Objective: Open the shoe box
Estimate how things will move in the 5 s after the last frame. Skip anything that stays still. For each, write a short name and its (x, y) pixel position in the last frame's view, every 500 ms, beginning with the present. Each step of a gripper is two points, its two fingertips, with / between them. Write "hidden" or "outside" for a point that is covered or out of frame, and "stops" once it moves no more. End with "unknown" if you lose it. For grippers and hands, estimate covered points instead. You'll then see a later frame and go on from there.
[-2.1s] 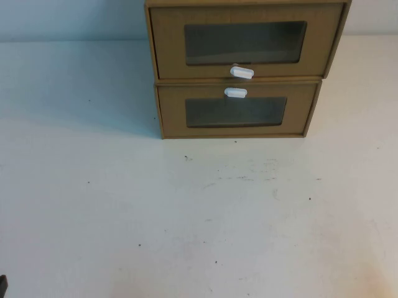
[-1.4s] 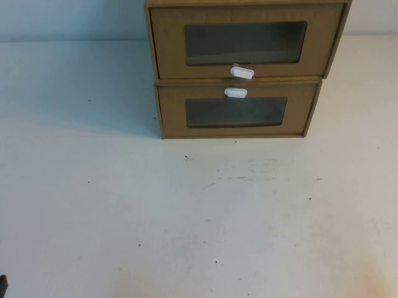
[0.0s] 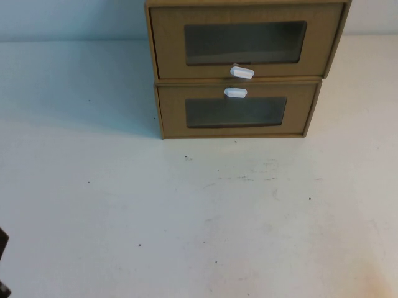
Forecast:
right gripper: outside outside outside outside outside outside outside outside (335, 207)/(340, 200) (293, 146)/(307, 129) (261, 108)/(278, 87)

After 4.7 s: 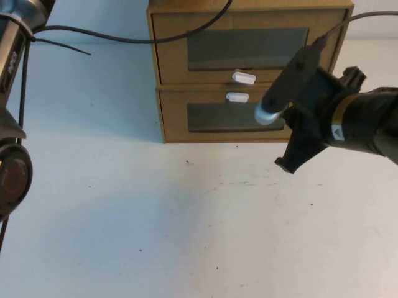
brown cardboard shoe box drawer: (246, 47) (247, 50) (247, 52) (247, 51) (248, 53) (248, 55) (254, 65) (260, 85) (265, 103) (263, 108) (262, 109)
right gripper: (272, 116)/(291, 93) (254, 103)/(269, 83) (240, 92)/(251, 76) (241, 89)/(249, 76) (242, 89)/(249, 79) (244, 89)/(249, 83) (247, 111)/(252, 105) (250, 152)/(256, 146) (255, 188)/(260, 182) (265, 220)/(281, 196) (300, 222)/(328, 196)

